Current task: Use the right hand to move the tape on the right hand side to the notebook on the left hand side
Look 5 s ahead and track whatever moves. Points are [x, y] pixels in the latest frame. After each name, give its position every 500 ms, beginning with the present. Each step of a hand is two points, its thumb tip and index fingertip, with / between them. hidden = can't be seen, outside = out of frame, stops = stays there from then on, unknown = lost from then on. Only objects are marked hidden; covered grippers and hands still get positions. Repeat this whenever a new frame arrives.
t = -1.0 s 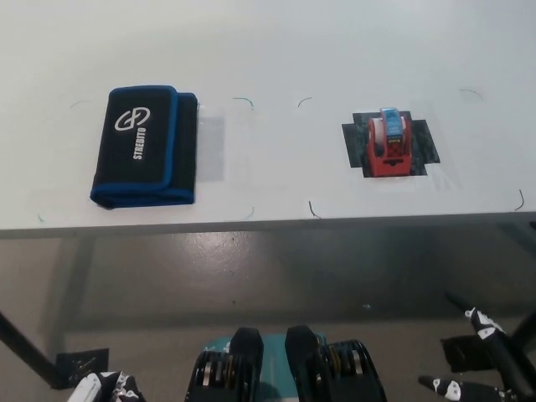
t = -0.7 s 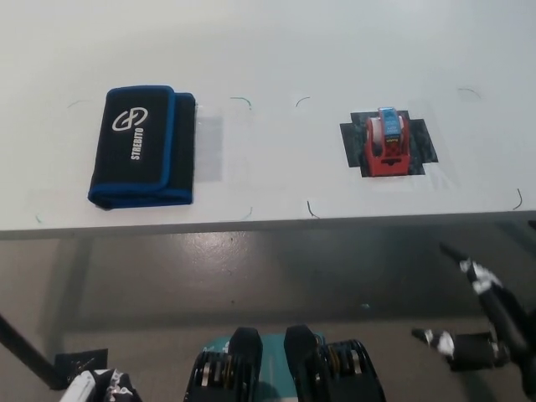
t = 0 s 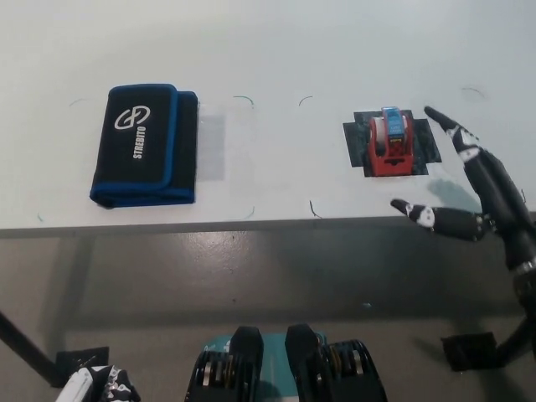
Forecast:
red tape dispenser: [389, 144] [389, 144] [389, 144] [389, 144] [389, 144] [379, 141] [339, 145] [286, 153] [228, 162] stops
right robot hand: [392, 203]/[425, 109] [377, 152]/[416, 64] [390, 134]/[420, 54] [414, 168]/[436, 108] [403, 174]/[429, 120] [368, 165]/[399, 114] [315, 163]/[343, 114] [257, 169]/[285, 121] [197, 174]/[220, 120] [201, 172]/[225, 118] [255, 142]/[276, 75]

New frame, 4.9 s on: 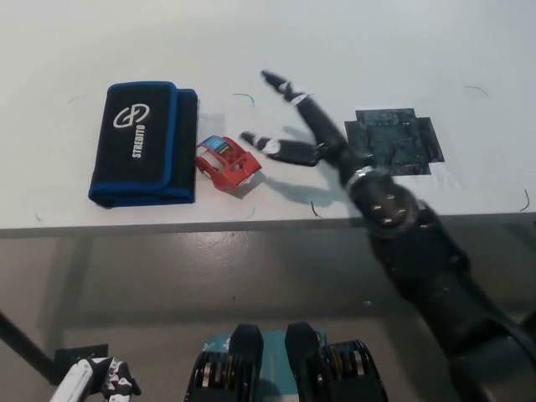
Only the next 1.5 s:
right robot hand: [241, 135]/[262, 73] [309, 169]/[332, 85] [396, 362]/[420, 264] [399, 370]/[424, 278]
left robot hand: [140, 392]/[111, 400] [140, 392]/[111, 400] [138, 388]/[107, 400] [133, 384]/[102, 396]

